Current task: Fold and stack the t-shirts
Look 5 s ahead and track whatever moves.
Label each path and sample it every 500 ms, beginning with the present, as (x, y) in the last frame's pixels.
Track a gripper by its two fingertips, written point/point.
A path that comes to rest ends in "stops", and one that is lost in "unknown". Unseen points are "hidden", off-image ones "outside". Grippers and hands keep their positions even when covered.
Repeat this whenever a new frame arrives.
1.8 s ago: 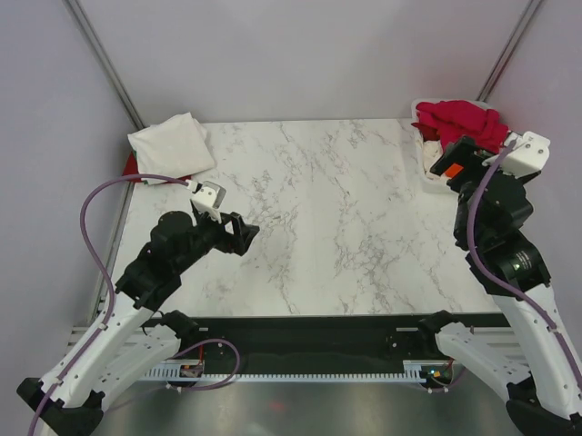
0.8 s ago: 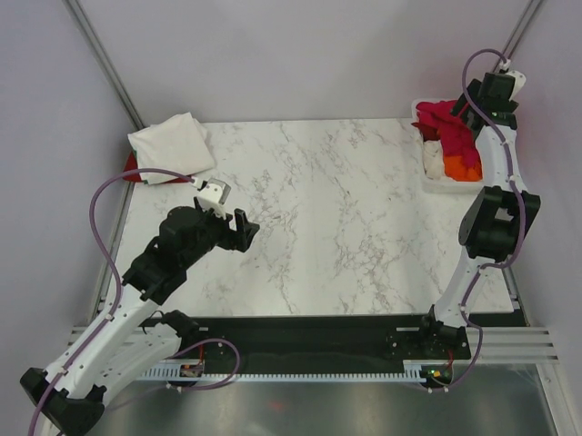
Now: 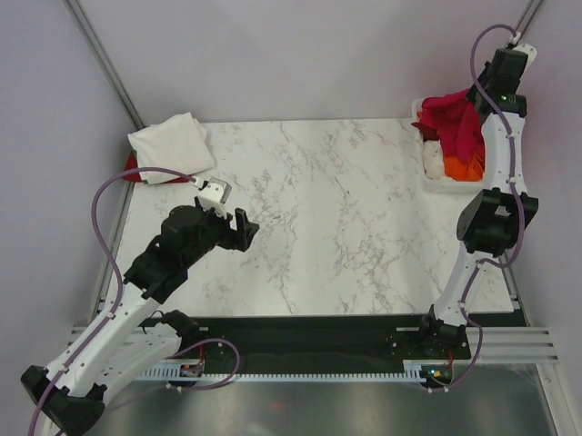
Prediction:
crimson red t-shirt: (457, 120) (440, 53) (350, 222) (348, 224) (348, 224) (348, 224) (354, 219) (357, 216) stops
robot's left gripper: (233, 216)/(258, 225) (231, 215)/(256, 223) (230, 223)/(254, 228) (258, 247)/(277, 249) (275, 247)/(290, 248) (272, 253)/(287, 254) (274, 252)/(288, 253) (325, 251)/(343, 256) (362, 261)/(380, 266) (365, 261)/(382, 267) (358, 258)/(374, 265)
robot's right gripper: (477, 92)/(477, 92) outside (394, 214)/(421, 223) (387, 202)/(415, 210) (345, 228)/(370, 230) (358, 215)/(358, 215) (414, 158)/(447, 168) (404, 198)/(436, 208) (407, 202)/(439, 213) stops

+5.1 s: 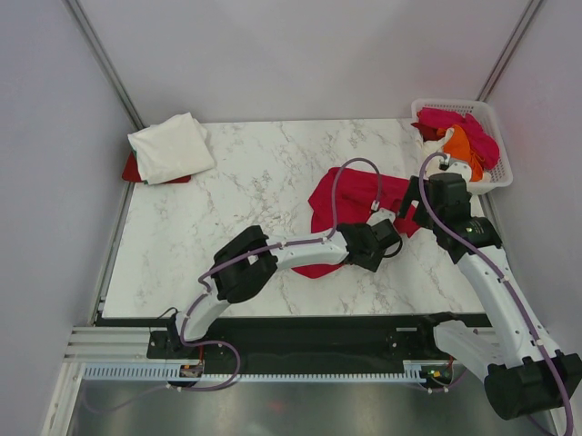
crimson red t-shirt: (357, 216) (357, 216) (357, 216) (356, 216) (347, 218) (345, 218) (345, 218) (344, 218) (337, 219) (311, 226) (317, 235)
robot's left gripper: (357, 256)/(372, 263) (361, 253)/(375, 260) (361, 258)/(370, 263) (363, 259)/(363, 259) (276, 173)/(276, 173) (234, 234)/(255, 235) (271, 243)/(285, 243) (274, 243)/(281, 243) (259, 199)/(259, 199) (213, 228)/(213, 228) (212, 227)/(212, 227)
robot's right gripper: (403, 206)/(435, 216) (402, 205)/(434, 215) (401, 207)/(433, 216) (400, 207)/(432, 216) (395, 198)/(427, 208) (373, 206)/(402, 214) (367, 212)/(396, 217) (368, 214)/(397, 219) (369, 215)/(398, 220) (360, 214)/(388, 218) (386, 219)/(386, 219)

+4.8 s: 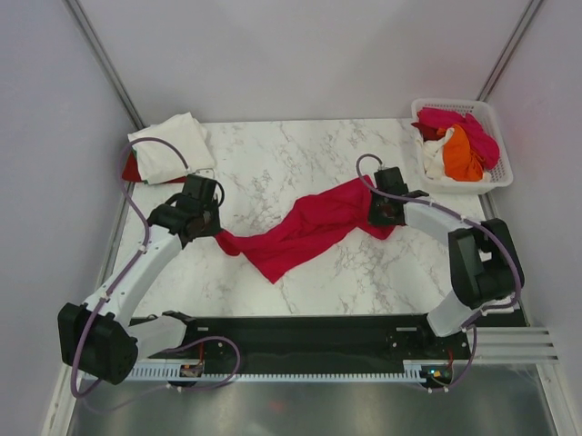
crimson red t-shirt: (310, 228) (331, 249) (331, 249) (335, 242) (334, 237) (312, 243) (316, 244) (320, 246) stops
robot's right gripper: (371, 221)/(371, 221) (376, 226)/(405, 237) (391, 217)/(414, 228) (401, 228)/(410, 232) (395, 165)/(395, 165) (379, 243)/(409, 252) (349, 221)/(373, 229) (353, 242)/(368, 247) (344, 241)/(357, 243) (349, 242)/(363, 244) (341, 255)/(357, 256)

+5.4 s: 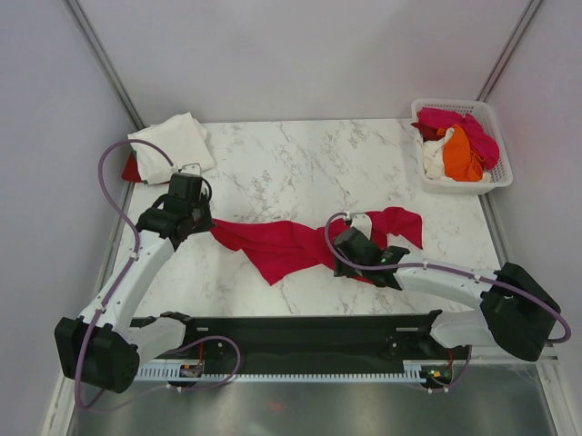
crimson red t-shirt: (320, 246) (320, 246) (311, 228) (320, 211) (357, 243) (337, 230) (321, 213) (326, 208) (322, 211) (307, 223) (304, 226)
robot's left gripper: (207, 221)/(207, 221) (207, 221)/(207, 221) (210, 210)/(210, 210) (161, 166)/(161, 166) (103, 187)/(103, 187) (203, 140)/(203, 140) (181, 151)/(206, 149) (224, 176)/(245, 172) (241, 175)/(260, 171) (213, 172)/(233, 169) (227, 146)/(253, 146)
robot's right gripper: (335, 265)/(353, 264) (347, 255)/(347, 255) (341, 204)/(341, 204) (456, 144)/(456, 144) (566, 121)/(566, 121) (381, 95)/(381, 95) (346, 127)/(373, 124) (345, 159)/(372, 160) (326, 229)/(352, 230) (288, 253)/(314, 253) (318, 202)/(347, 203)

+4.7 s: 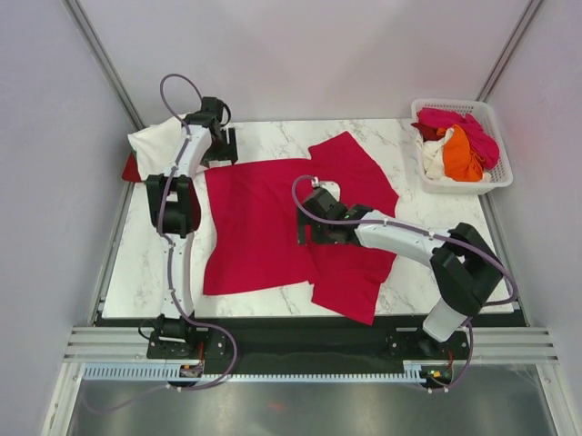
crimson red t-shirt: (304, 226) (304, 226) (305, 226) (308, 216) (310, 211) stops
robot's left gripper: (212, 166)/(234, 163) (228, 186)/(252, 186) (232, 209)/(254, 208) (232, 190)/(252, 190) (227, 202)/(250, 202) (208, 279)/(229, 270) (201, 298)/(222, 287) (201, 293)/(221, 282) (200, 297)/(220, 285) (194, 262)/(217, 248) (177, 169)/(200, 162)
robot's right gripper: (302, 237)/(330, 236) (317, 171)/(344, 173) (330, 164)/(352, 169) (341, 146)/(361, 153) (344, 144)/(366, 151) (350, 191)/(374, 199) (355, 205)/(381, 211) (355, 208)/(381, 214) (355, 215)/(381, 220) (354, 219)/(379, 224) (345, 218)/(368, 223)

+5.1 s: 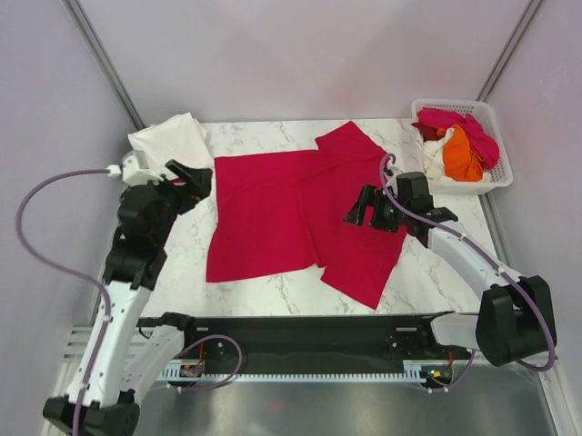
robot's left gripper: (188, 185)/(210, 170) (201, 269)/(220, 255) (204, 279)/(218, 266) (213, 271)/(213, 271) (214, 257)/(214, 257) (214, 253)/(214, 253) (214, 253)/(214, 253) (211, 241)/(211, 241) (206, 261)/(206, 261) (217, 262)/(217, 262) (215, 227)/(215, 227)
robot's right gripper: (345, 219)/(368, 224) (346, 225)/(369, 230) (347, 228)/(370, 232) (360, 231)/(386, 240) (361, 275)/(387, 286) (351, 296)/(378, 306) (366, 299)/(366, 299) (375, 275)/(375, 275) (393, 279)/(393, 279) (374, 253)/(374, 253) (368, 207)/(368, 207)

